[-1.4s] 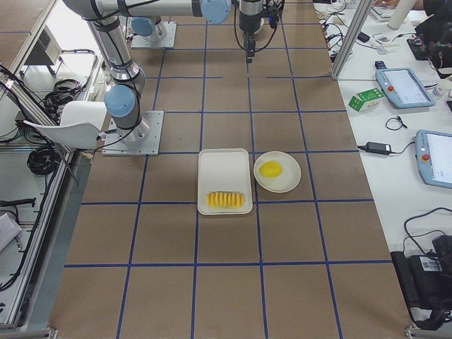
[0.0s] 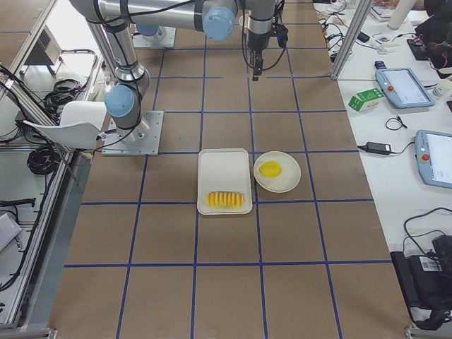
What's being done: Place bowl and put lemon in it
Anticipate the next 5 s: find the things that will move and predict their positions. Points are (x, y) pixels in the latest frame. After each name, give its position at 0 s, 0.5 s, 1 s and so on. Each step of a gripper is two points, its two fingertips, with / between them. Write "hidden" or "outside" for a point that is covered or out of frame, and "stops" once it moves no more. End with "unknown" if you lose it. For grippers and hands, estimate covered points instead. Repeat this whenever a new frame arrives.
yellow lemon: (270, 169) (270, 169) (270, 169) (270, 169) (269, 156) (269, 143) (267, 125) (262, 94) (260, 76) (261, 66) (258, 67)
small white bowl: (251, 25) (251, 25) (251, 25) (251, 25) (251, 27) (250, 29) (249, 36) (248, 56) (249, 65) (251, 69) (251, 69)
right gripper: (255, 81)/(255, 74) (266, 126)/(265, 118) (276, 168)/(274, 159) (278, 178)/(274, 166) (276, 165)/(273, 153) (275, 152)/(272, 140) (272, 133)/(270, 122) (266, 102)/(265, 92) (264, 84)/(263, 74) (263, 73)/(263, 64) (259, 74)/(259, 64)
left gripper: outside outside (250, 17)/(250, 13) (249, 23)/(249, 19) (249, 24)/(249, 21) (249, 26)/(249, 23) (249, 33)/(249, 30) (247, 52)/(247, 49) outside outside outside

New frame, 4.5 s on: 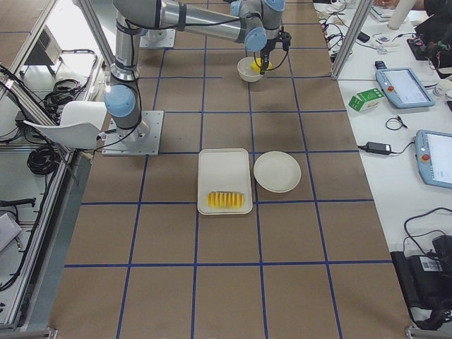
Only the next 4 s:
yellow lemon: (261, 66) (258, 67) (255, 68) (252, 69) stops
right gripper: (263, 73)/(263, 64) (259, 74)/(259, 64) (256, 74)/(255, 65) (253, 72)/(252, 64) (249, 64)/(249, 56) (246, 56)/(246, 49) (244, 58)/(244, 51) (242, 59)/(242, 53) (240, 61)/(240, 54)

